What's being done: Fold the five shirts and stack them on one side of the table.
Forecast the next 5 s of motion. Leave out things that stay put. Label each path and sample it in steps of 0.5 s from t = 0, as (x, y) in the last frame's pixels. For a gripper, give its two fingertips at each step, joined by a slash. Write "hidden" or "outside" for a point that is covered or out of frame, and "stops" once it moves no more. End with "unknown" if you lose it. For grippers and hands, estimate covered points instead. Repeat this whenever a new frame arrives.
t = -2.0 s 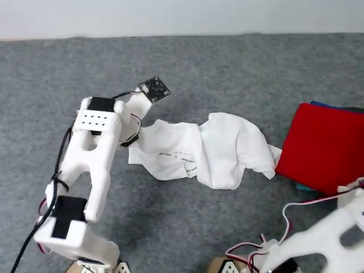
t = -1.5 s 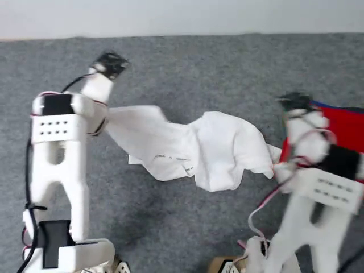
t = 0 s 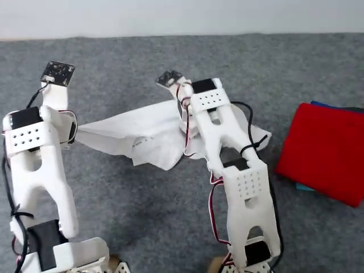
white printed T-shirt: (176, 134) (176, 134) (176, 134) (177, 134) (176, 133) (177, 129) (173, 115) (167, 108) (159, 140) (165, 187) (156, 178)
left gripper: (72, 135)/(68, 135) (72, 135)/(68, 135) (72, 135)/(68, 135) (72, 135)/(68, 135) (72, 135)/(68, 135) (78, 122)/(73, 122) (71, 73)/(65, 73) (30, 44)/(23, 45) outside outside (3, 122)/(0, 125)
right gripper: (187, 129)/(197, 123) (188, 134)/(199, 127) (196, 151)/(204, 143) (202, 160)/(207, 153) (204, 149)/(207, 146) (205, 122)/(209, 119) (250, 87)/(255, 84) (299, 76)/(305, 74) (336, 107)/(343, 107) (354, 150)/(360, 149) (344, 141)/(350, 140)

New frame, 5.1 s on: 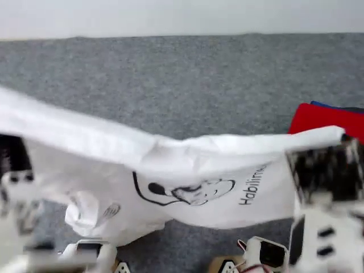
white printed T-shirt: (154, 173) (171, 151) (177, 140) (176, 136) (175, 134) (176, 142) (176, 154) (177, 159) (177, 162) stops
left gripper: (3, 122)/(0, 125) (63, 67)/(58, 68) (91, 43)/(87, 44) (100, 42)/(95, 42) (104, 40)/(100, 40) (108, 71)/(104, 69) (113, 117)/(110, 113) (119, 151)/(117, 147) (116, 177)/(114, 173) (114, 190)/(112, 186) (112, 201)/(111, 197)
right gripper: (341, 137)/(347, 136) (313, 116)/(318, 114) (290, 95)/(294, 93) (270, 75)/(275, 73) (258, 64)/(263, 61) (256, 86)/(260, 84) (253, 118)/(257, 115) (259, 143)/(263, 140) (267, 153)/(271, 150) (264, 164)/(268, 161) (262, 172)/(266, 169)

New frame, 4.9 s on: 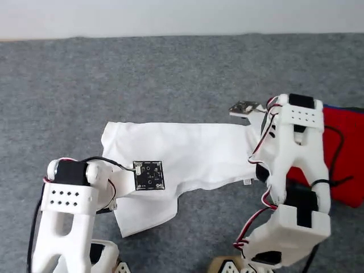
left gripper: (112, 200)/(111, 196) (114, 206)/(112, 199) (116, 213)/(113, 202) (118, 219)/(114, 204) (118, 196)/(111, 183) (116, 173)/(104, 161) (112, 166)/(96, 152) (109, 159)/(89, 143) stops
right gripper: (262, 172)/(266, 169) (261, 172)/(265, 169) (261, 172)/(265, 169) (260, 172)/(264, 169) (260, 172)/(264, 169) (262, 172)/(266, 169) (258, 157)/(262, 154) (254, 142)/(258, 139) (252, 124)/(260, 119) (249, 128)/(256, 124) (248, 129)/(255, 125)

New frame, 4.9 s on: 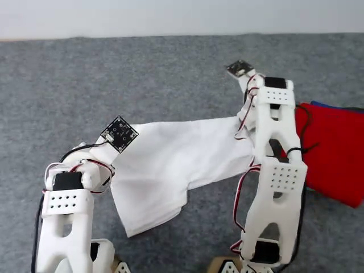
white printed T-shirt: (179, 163) (180, 162) (180, 162) (180, 162) (180, 162) (180, 162) (180, 162) (180, 162) (179, 162) (168, 162) (168, 162)
left gripper: (109, 162)/(89, 146) (109, 162)/(89, 146) (109, 162)/(89, 146) (109, 162)/(89, 146) (110, 156)/(89, 142) (113, 140)/(91, 133) (119, 139)/(98, 134) (125, 150)/(106, 142) (117, 148)/(111, 146) (100, 138)/(96, 135) (106, 140)/(94, 134)
right gripper: (247, 132)/(254, 127) (253, 118)/(263, 113) (250, 138)/(262, 134) (263, 145)/(273, 143) (251, 140)/(263, 137) (258, 152)/(271, 151) (278, 174)/(290, 174) (295, 196)/(307, 197) (296, 198)/(309, 199) (296, 198)/(309, 199) (292, 196)/(304, 197)

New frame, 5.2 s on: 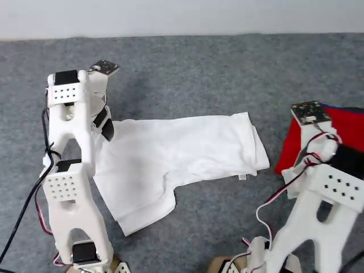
left gripper: (110, 140)/(94, 133) (97, 124)/(82, 119) (92, 120)/(76, 116) (91, 120)/(75, 116) (91, 119)/(76, 115) (96, 120)/(79, 116) (96, 121)/(80, 116) (96, 121)/(80, 116) (111, 134)/(97, 126) (125, 154)/(115, 143) (140, 202)/(135, 187)
right gripper: (289, 194)/(301, 195) (272, 182)/(285, 182) (252, 174)/(265, 173) (244, 165)/(257, 163) (237, 164)/(250, 162) (250, 158)/(258, 155) (259, 157)/(266, 155) (267, 158)/(273, 156) (274, 157)/(282, 156) (286, 160)/(296, 161) (300, 188)/(311, 191)

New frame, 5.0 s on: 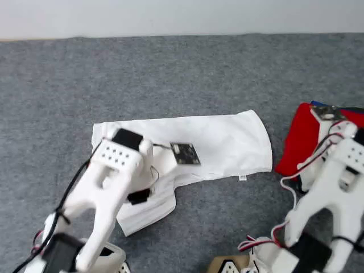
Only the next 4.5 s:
white printed T-shirt: (171, 160) (171, 160) (171, 160) (171, 160) (173, 158) (175, 155) (179, 150) stops
left gripper: (140, 202)/(135, 187) (145, 228)/(142, 214) (150, 229)/(145, 216) (148, 229)/(145, 220) (146, 212)/(144, 206) (143, 197)/(142, 192) (135, 176)/(133, 172) (135, 165)/(133, 161) (139, 160)/(133, 151) (134, 172)/(130, 157)
right gripper: (300, 188)/(311, 191) (301, 204)/(312, 206) (301, 206)/(312, 209) (300, 207)/(312, 209) (299, 208)/(311, 210) (298, 210)/(309, 212) (297, 211)/(308, 213) (297, 212)/(308, 214) (294, 214)/(306, 216) (293, 214)/(305, 217)

